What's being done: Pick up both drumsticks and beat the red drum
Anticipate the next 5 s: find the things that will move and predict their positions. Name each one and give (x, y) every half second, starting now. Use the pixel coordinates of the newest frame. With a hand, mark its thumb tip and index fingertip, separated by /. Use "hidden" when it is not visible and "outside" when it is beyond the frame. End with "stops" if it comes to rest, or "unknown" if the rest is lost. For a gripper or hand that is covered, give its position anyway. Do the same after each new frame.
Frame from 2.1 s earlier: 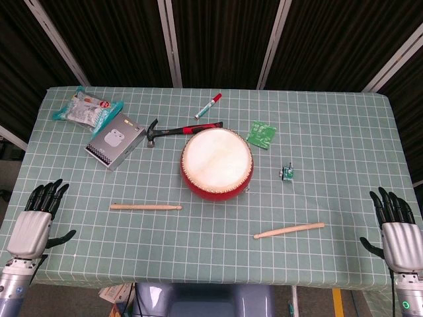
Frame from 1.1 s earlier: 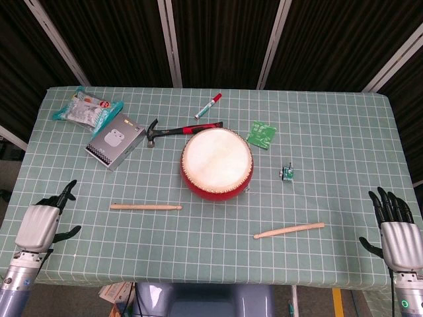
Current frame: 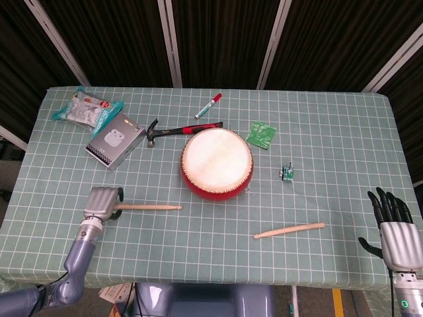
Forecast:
wooden drumstick: (146, 207) (146, 207) (147, 205) (137, 198) (129, 193) (128, 191) (128, 191) (128, 191) (128, 192) (128, 192) (127, 188)
wooden drumstick: (289, 230) (289, 230) (289, 230) (289, 230) (289, 230) (289, 230) (289, 230) (289, 230) (289, 231) (290, 232) (306, 209)
left robot hand: (121, 210)/(122, 200) (125, 208)/(125, 201) (126, 205)/(127, 199) (116, 200)/(116, 194) (107, 195)/(107, 190) (106, 194)/(106, 188) (106, 194)/(106, 189) (106, 194)/(106, 189) (106, 194)/(106, 189) (106, 194)/(106, 189) (105, 191)/(104, 185)
right robot hand: (359, 238)/(368, 192) (358, 238)/(368, 192) (358, 238)/(368, 192) (352, 232)/(356, 193) (330, 224)/(328, 203) (310, 226)/(305, 213) (305, 229)/(299, 218) (305, 228)/(300, 220) (304, 229)/(301, 222) (307, 226)/(305, 220) (328, 209)/(328, 203)

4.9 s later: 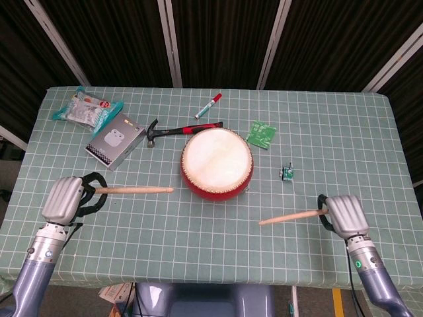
wooden drumstick: (128, 190) (124, 180) (120, 149) (146, 138) (167, 138) (171, 135) (167, 131) (164, 126) (160, 125) (163, 129) (174, 137)
wooden drumstick: (298, 216) (337, 180) (321, 170) (315, 159) (293, 166) (278, 168) (266, 156) (260, 147) (258, 168) (280, 163) (308, 143)
left robot hand: (106, 193)/(105, 188) (102, 183)/(102, 177) (98, 156)/(98, 149) (125, 144)/(124, 137) (144, 143)/(143, 136) (149, 139)/(148, 133) (144, 135)/(144, 129) (140, 130)/(140, 123) (136, 129)/(136, 122) (139, 132)/(139, 125) (149, 138)/(149, 131)
right robot hand: (321, 214)/(320, 208) (356, 191)/(358, 185) (342, 177)/(344, 171) (335, 170)/(337, 164) (314, 172)/(315, 166) (297, 175)/(299, 169) (286, 163)/(287, 157) (278, 156)/(280, 149) (278, 166)/(278, 159) (301, 158)/(301, 151) (330, 146)/(332, 140)

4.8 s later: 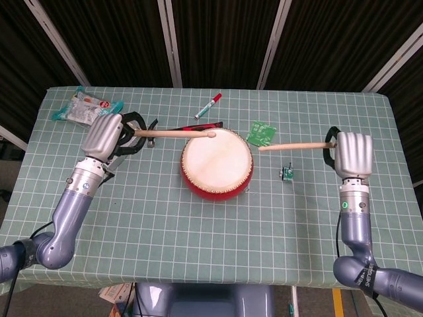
wooden drumstick: (169, 134) (181, 141) (168, 159) (177, 143) (170, 129) (160, 124) (159, 126) (167, 132) (170, 152) (175, 154) (161, 167)
wooden drumstick: (302, 146) (317, 138) (326, 140) (325, 138) (303, 151) (283, 167) (291, 164) (318, 147) (332, 147) (337, 150) (333, 165)
left robot hand: (144, 136)/(144, 129) (157, 141)/(157, 134) (146, 162)/(146, 155) (153, 145)/(153, 139) (146, 133)/(146, 127) (136, 129)/(136, 122) (135, 130)/(135, 124) (143, 135)/(143, 128) (147, 154)/(148, 148) (152, 155)/(153, 149) (137, 166)/(138, 160)
right robot hand: (326, 147)/(327, 141) (337, 145)/(340, 139) (347, 145)/(349, 139) (345, 144)/(348, 138) (323, 155)/(325, 149) (304, 166)/(304, 159) (312, 162)/(312, 154) (338, 152)/(340, 145) (350, 152)/(352, 146) (355, 156)/(357, 150) (352, 168)/(354, 162)

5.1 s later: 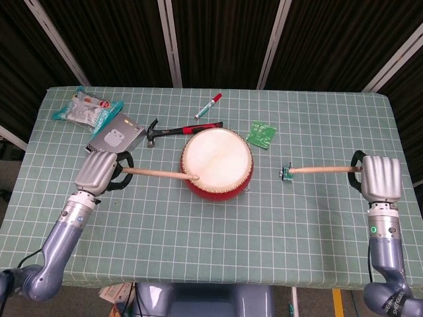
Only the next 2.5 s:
wooden drumstick: (155, 173) (138, 204) (146, 212) (157, 225) (159, 237) (159, 237)
wooden drumstick: (331, 170) (326, 202) (327, 221) (331, 227) (323, 227) (318, 240)
left robot hand: (130, 172)/(132, 166) (115, 203)/(116, 198) (124, 211)/(125, 206) (130, 225)/(134, 207) (129, 232)/(136, 202) (124, 230)/(129, 188)
right robot hand: (351, 172)/(353, 166) (346, 203)/(347, 197) (348, 221)/(347, 214) (349, 226)/(348, 213) (351, 228)/(348, 209) (354, 226)/(350, 198)

